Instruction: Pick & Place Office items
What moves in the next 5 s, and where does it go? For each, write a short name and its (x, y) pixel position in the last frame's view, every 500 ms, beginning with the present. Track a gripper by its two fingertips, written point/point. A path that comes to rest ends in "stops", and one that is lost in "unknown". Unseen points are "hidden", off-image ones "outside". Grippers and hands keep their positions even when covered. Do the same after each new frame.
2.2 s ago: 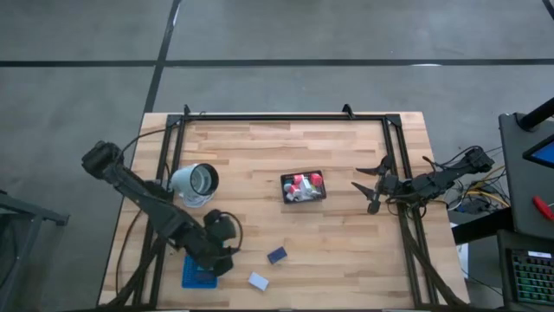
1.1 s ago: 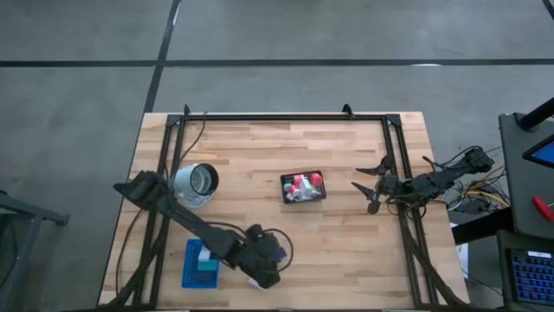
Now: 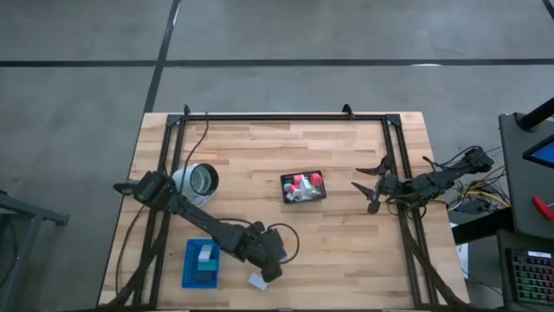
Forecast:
dark blue eraser: (277, 255) (277, 255) (277, 255) hidden hidden hidden hidden (228, 233) (213, 241) (203, 256) hidden
robot's left gripper: (274, 246)/(279, 258) (274, 249)/(279, 261) (275, 249)/(279, 261) (276, 252)/(278, 257) (277, 253)/(278, 257) (274, 247)/(275, 251) (261, 230)/(263, 234) (234, 230)/(236, 233) (214, 241)/(217, 244) (204, 258)/(206, 260) (203, 270)/(206, 273)

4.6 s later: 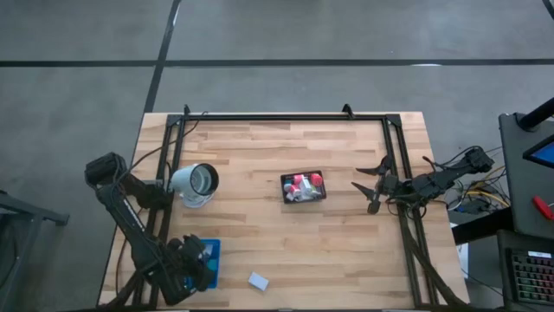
dark blue eraser: (202, 259) hidden hidden hidden hidden hidden hidden hidden hidden (206, 273) (206, 273)
robot's left gripper: (203, 262)/(206, 264) (203, 272)/(206, 275) (202, 272)/(205, 275) (201, 271)/(207, 277) (201, 272)/(208, 279) (203, 272)/(209, 279) (219, 252)/(223, 262) (247, 256)/(247, 270) (259, 275)/(254, 288) (261, 280)/(255, 292) (263, 279)/(258, 292)

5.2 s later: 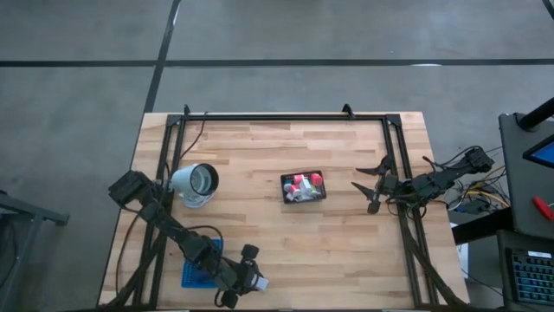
white eraser: (258, 281) (259, 282) (261, 282) (261, 282) (261, 282) (260, 281) (255, 274) (238, 264) (214, 267) (199, 269) (200, 270)
robot's left gripper: (262, 279)/(257, 291) (259, 279)/(255, 290) (261, 277)/(257, 288) (261, 275)/(257, 287) (261, 276)/(257, 286) (261, 276)/(257, 286) (257, 273)/(253, 283) (236, 257)/(234, 268) (206, 259)/(205, 270) (197, 268)/(198, 279) (198, 269)/(199, 280)

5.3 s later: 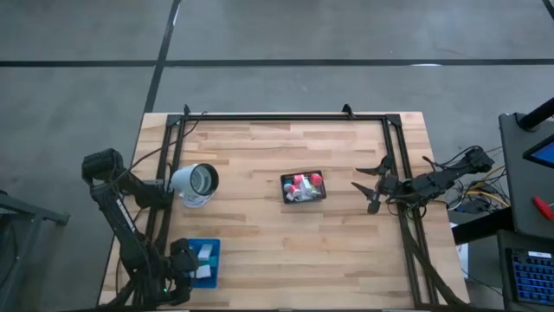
white eraser: (201, 271) (201, 272) (201, 274) (203, 278) (205, 282) stops
robot's left gripper: (198, 269)/(199, 280) (198, 269)/(199, 280) (198, 269)/(199, 284) (199, 272)/(199, 287) (198, 264)/(198, 279) (206, 246)/(207, 263) (236, 251)/(229, 269) (275, 188)/(268, 205) (238, 157)/(232, 173) (221, 168)/(216, 184) (205, 174)/(200, 190)

